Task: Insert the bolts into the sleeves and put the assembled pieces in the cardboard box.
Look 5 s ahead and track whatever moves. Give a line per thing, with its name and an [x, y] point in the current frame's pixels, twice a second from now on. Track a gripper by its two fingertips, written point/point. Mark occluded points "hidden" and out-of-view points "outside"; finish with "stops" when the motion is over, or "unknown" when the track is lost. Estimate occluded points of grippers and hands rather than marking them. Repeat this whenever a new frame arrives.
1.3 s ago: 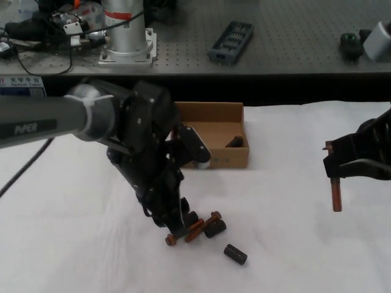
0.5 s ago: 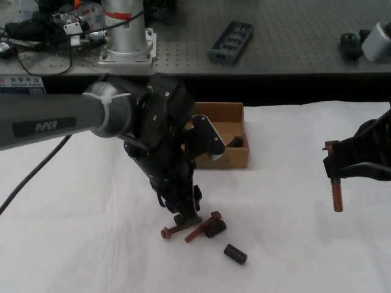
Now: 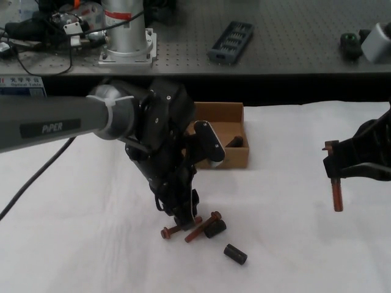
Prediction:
copper-colored bolt: [335, 176] [335, 176] [335, 176] [335, 176] [336, 175] [337, 174] [322, 158] [296, 130] [268, 106] [232, 96] [202, 88]
black sleeve: [185, 217] [183, 215] [182, 213] [180, 211] [182, 212] [184, 213] [184, 204] [183, 188] [182, 171] [182, 151] [183, 134]
left gripper: [188, 225]/[193, 199] [184, 223]/[188, 198] [180, 221]/[182, 197] [176, 220]/[177, 195] [180, 221]/[179, 200] [183, 222]/[181, 204] [185, 214]/[181, 198] [186, 200]/[180, 185] [187, 184]/[180, 171] [189, 165]/[183, 153] [192, 149]/[187, 137]
right gripper: [327, 170]/[329, 157] [327, 170]/[329, 157] [327, 170]/[329, 157] [327, 170]/[329, 157] [328, 170]/[330, 156] [329, 169]/[331, 156] [315, 153]/[318, 140] [292, 125]/[295, 113] [266, 101]/[270, 89] [231, 90]/[234, 78] [201, 81]/[205, 69]

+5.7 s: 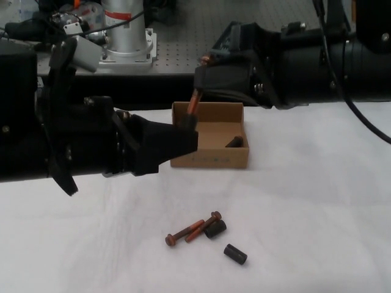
copper-colored bolt: [196, 90] [194, 103] [190, 118] [185, 128] [176, 126] [201, 118] [211, 132] hidden [205, 143] stops
black sleeve: [186, 128] [189, 126] [191, 122] [188, 117] [179, 118] [203, 113] [213, 128] hidden [205, 142] stops
left gripper: [194, 142]/[189, 131] [197, 139]/[192, 129] [199, 136]/[194, 126] [197, 131]/[192, 122] [185, 132]/[181, 123] [208, 121]/[204, 112] [218, 133]/[221, 120] [217, 142]/[224, 127] [213, 133]/[219, 117] [192, 140]/[202, 117] [171, 147]/[185, 116]
right gripper: [196, 83]/[200, 71] [195, 96]/[198, 84] [191, 106]/[194, 94] [200, 107]/[200, 94] [262, 120]/[261, 108] [348, 199]/[345, 187] [369, 217]/[364, 205] [370, 217]/[365, 206] [370, 220]/[366, 209] [375, 237]/[370, 226] [379, 253]/[374, 242]

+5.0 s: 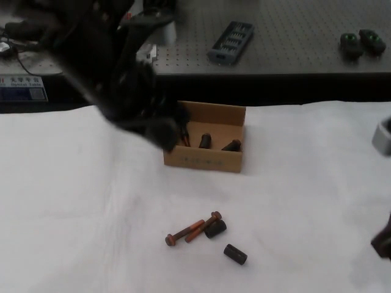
black sleeve: [235, 254] [235, 254] [235, 254] [235, 254] [235, 254] [235, 254] [235, 254] hidden hidden hidden [308, 233]
left gripper: [171, 147]/[185, 116] [125, 248]/[125, 234] [107, 279]/[102, 271] [107, 265]/[103, 256] [107, 250]/[105, 241] [108, 247]/[105, 237] [108, 247]/[105, 237] [108, 247]/[105, 237] [108, 248]/[105, 238] [118, 245]/[117, 235] [148, 230]/[147, 216]
right gripper: [379, 253]/[374, 242] [374, 280]/[370, 269] [341, 282]/[338, 268] [290, 268]/[290, 250] [238, 254]/[241, 231] [230, 258]/[239, 240] [230, 257]/[239, 244] [231, 257]/[239, 245] [235, 235]/[241, 223] [256, 226]/[261, 214] [300, 245]/[303, 231]

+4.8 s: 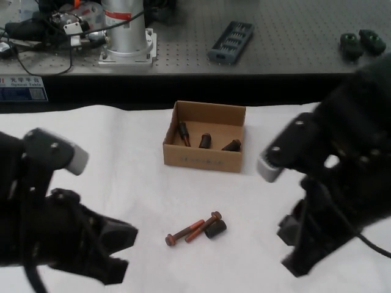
copper-colored bolt: [185, 233] [185, 233] [185, 233] [185, 233] [185, 233] [185, 233] [184, 232] [184, 231] [177, 225] [167, 207] [163, 232]
black sleeve: [292, 228] [325, 239] stops
left gripper: [133, 240]/[134, 230] [169, 213]/[166, 196] [192, 201]/[186, 176] [184, 235]/[186, 210] [182, 241]/[184, 218] [180, 246]/[182, 225] [181, 244]/[182, 225] [178, 241]/[177, 228] [172, 232]/[170, 222] [160, 214]/[159, 202] [150, 237]/[157, 225]
right gripper: [283, 239]/[288, 225] [316, 251]/[319, 237] stops

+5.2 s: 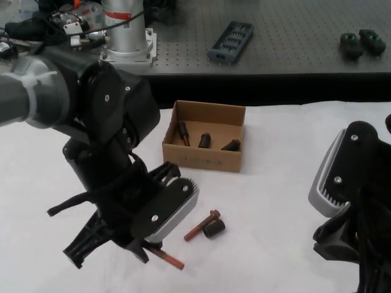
copper-colored bolt: [161, 254] [144, 278] [151, 279] [152, 279] [153, 280] stops
black sleeve: [327, 240] [327, 240] [327, 240] [327, 240] [337, 253] [348, 268] [351, 272] stops
left gripper: [145, 258]/[156, 245] [136, 282]/[150, 278] [140, 278]/[157, 273] [131, 278]/[164, 263] [140, 272]/[163, 244] [138, 265]/[158, 249] [108, 292]/[140, 284] [127, 290]/[155, 272] [141, 291]/[166, 270] [148, 292]/[172, 280] [151, 285]/[166, 275]
right gripper: [320, 253]/[321, 236] [320, 253]/[321, 236] [320, 253]/[321, 236] [320, 253]/[321, 236] [329, 265]/[331, 248] [341, 280]/[343, 264] [344, 285]/[346, 269] stops

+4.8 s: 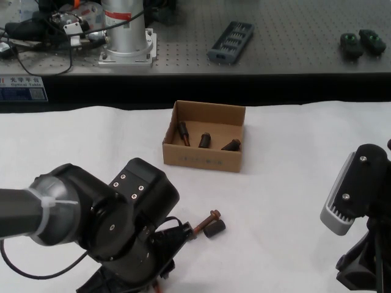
copper-colored bolt: [154, 280] [159, 279] [163, 278] [155, 232] [134, 149] [136, 109] [138, 95] [141, 90] [145, 86] [148, 83] [150, 87]
black sleeve: [349, 270] [350, 271] [351, 272] [322, 249] [223, 182] [174, 172] [150, 162] [151, 153] [157, 144] [162, 137] [162, 137]
left gripper: [150, 286]/[166, 276] [152, 283]/[167, 273] [154, 280]/[168, 269] [147, 226]/[160, 219] [135, 137]/[136, 127] [140, 94]/[137, 83] [143, 81]/[141, 69] [146, 76]/[144, 64] [150, 71]/[147, 59] [153, 68]/[150, 56] [155, 70]/[152, 59]
right gripper: [343, 283]/[345, 267] [343, 284]/[345, 267] [344, 284]/[346, 268] [313, 261]/[316, 246] [212, 190]/[216, 178] [162, 181]/[166, 169] [137, 170]/[142, 159] [138, 160]/[142, 149] [145, 152]/[148, 140] [150, 145]/[153, 133] [150, 145]/[153, 133]

